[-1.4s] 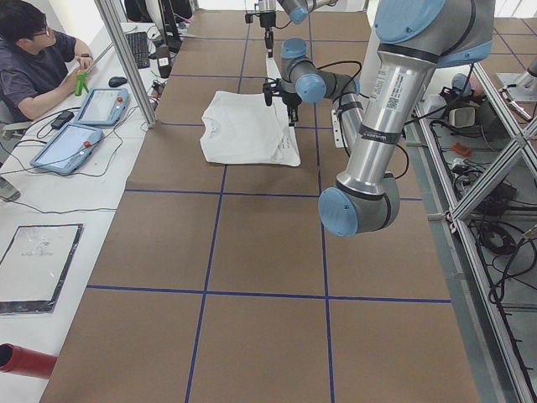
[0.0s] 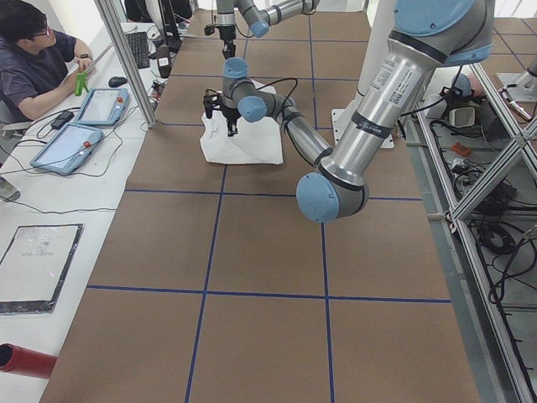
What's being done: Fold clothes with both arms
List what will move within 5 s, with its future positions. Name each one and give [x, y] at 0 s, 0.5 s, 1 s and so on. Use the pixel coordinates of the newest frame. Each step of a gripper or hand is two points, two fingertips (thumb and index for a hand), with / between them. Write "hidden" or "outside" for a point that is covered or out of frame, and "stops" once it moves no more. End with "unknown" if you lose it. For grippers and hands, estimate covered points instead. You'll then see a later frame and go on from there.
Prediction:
robot's left gripper: [230, 136]/[230, 136] [218, 147]/[218, 146] [214, 153]/[214, 152] [213, 152]/[213, 152] [213, 151]/[213, 150] [213, 157]/[211, 144] [212, 158]/[210, 141] [212, 155]/[210, 139] stops
robot's right gripper: [232, 69]/[232, 69] [227, 72]/[227, 72] [223, 75]/[224, 75] [223, 76]/[223, 76] [224, 78]/[224, 77] [222, 80]/[226, 75] [236, 80]/[240, 73] [256, 91]/[260, 83] [264, 94]/[267, 86] [268, 97]/[271, 88] [269, 98]/[271, 90]

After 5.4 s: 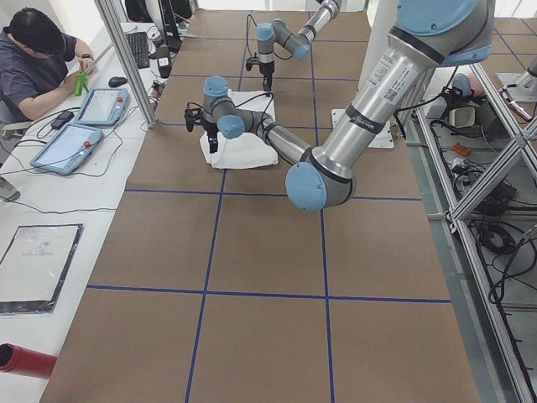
white shirt: [240, 129] [244, 124] [249, 118] [261, 109] [270, 105] [279, 104] [288, 102] stops
robot's left gripper: [212, 153]/[210, 137] [212, 153]/[210, 137] [212, 151]/[210, 136] [214, 147]/[211, 129] [222, 138]/[220, 121] [227, 137]/[226, 119] [251, 137]/[249, 120] [285, 139]/[279, 124] [290, 141]/[284, 128] [289, 141]/[284, 131] [285, 137]/[284, 135]
robot's right gripper: [268, 97]/[270, 92] [268, 92]/[268, 92] [273, 81]/[273, 80] [295, 75]/[295, 75] [326, 78]/[326, 78] [341, 83]/[340, 80] [316, 79]/[317, 73] [293, 68]/[296, 64] stops

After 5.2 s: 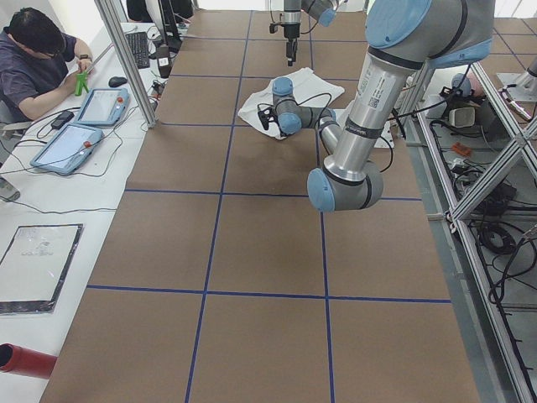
white shirt: [289, 102] [279, 107] [266, 114] [253, 120] [246, 123] [242, 126] stops
robot's left gripper: [282, 136]/[282, 136] [262, 137]/[261, 137] [236, 140]/[236, 140] [208, 136]/[208, 136] [192, 136]/[192, 135] [188, 138]/[188, 130] [188, 144]/[189, 127] [205, 150]/[207, 133] [227, 142]/[229, 124] [234, 141]/[236, 123] [237, 144]/[238, 126]
robot's right gripper: [291, 67]/[294, 62] [288, 67]/[291, 62] [281, 65]/[284, 61] [275, 64]/[280, 60] [275, 65]/[279, 60] [274, 66]/[278, 61] [271, 72]/[274, 66] [271, 86]/[272, 78] [277, 103]/[274, 92] [287, 115]/[282, 103] [289, 116]/[283, 104]

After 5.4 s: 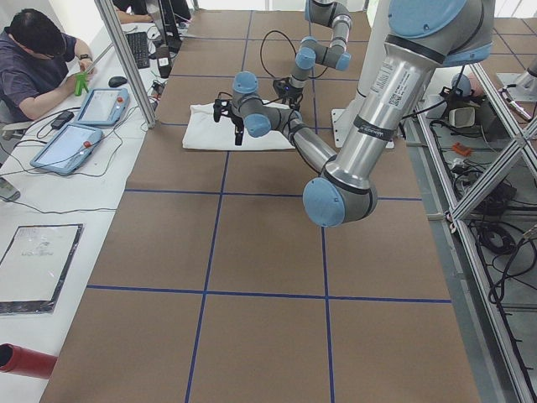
hand on the right: [82, 69]/[86, 71] [82, 69]/[86, 71] [82, 68]/[86, 70] [82, 68]/[86, 69] [87, 65]/[92, 67] [99, 61]/[104, 62] [110, 57]/[117, 58] [120, 56]/[127, 57] [128, 59]/[135, 60] [98, 53]/[104, 54] [59, 47]/[62, 45]
robot's right gripper: [290, 117]/[283, 104] [291, 118]/[284, 105] [289, 116]/[283, 103] [286, 111]/[280, 98] [286, 108]/[279, 95] [288, 96]/[282, 84] [278, 95]/[273, 83] [265, 108]/[260, 96] [259, 114]/[255, 103] [255, 113]/[254, 108] [255, 114]/[253, 109]

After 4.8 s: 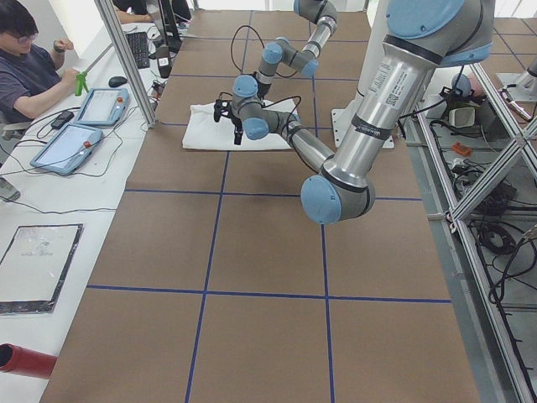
hand on the right: [67, 48]/[72, 47] [50, 46]/[51, 43] [33, 43]/[31, 39] [28, 47]/[24, 43] [47, 60]/[46, 57] [71, 74]/[74, 71] outside outside outside outside outside
robot's left gripper: [237, 144]/[239, 126] [237, 144]/[239, 126] [237, 144]/[239, 126] [236, 144]/[239, 126] [237, 143]/[239, 125] [237, 143]/[239, 125] [237, 143]/[239, 125] [237, 142]/[239, 124] [238, 140]/[240, 122] [263, 135]/[261, 117] [297, 142]/[289, 126]
robot's right gripper: [255, 114]/[253, 109] [255, 114]/[253, 109] [256, 115]/[254, 111] [256, 113]/[255, 113] [258, 108]/[258, 108] [258, 105]/[258, 104] [256, 102]/[256, 102] [257, 102]/[257, 100] [260, 101]/[257, 91] [268, 94]/[264, 85] [273, 91]/[271, 83]

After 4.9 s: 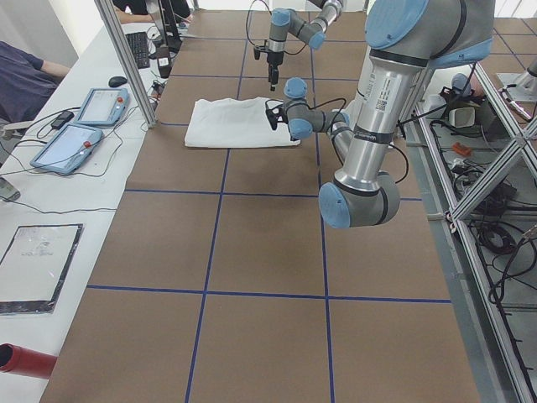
robot's left gripper: [292, 140]/[285, 123] [303, 143]/[294, 128] [298, 140]/[289, 125] stops
robot's right gripper: [272, 91]/[270, 83] [275, 93]/[276, 85] [283, 102]/[290, 94] [292, 108]/[301, 99] [293, 110]/[303, 102] [291, 110]/[301, 102] [290, 110]/[300, 102] [290, 111]/[299, 103] [292, 111]/[296, 107] [292, 110]/[293, 109] [290, 106]/[290, 106]

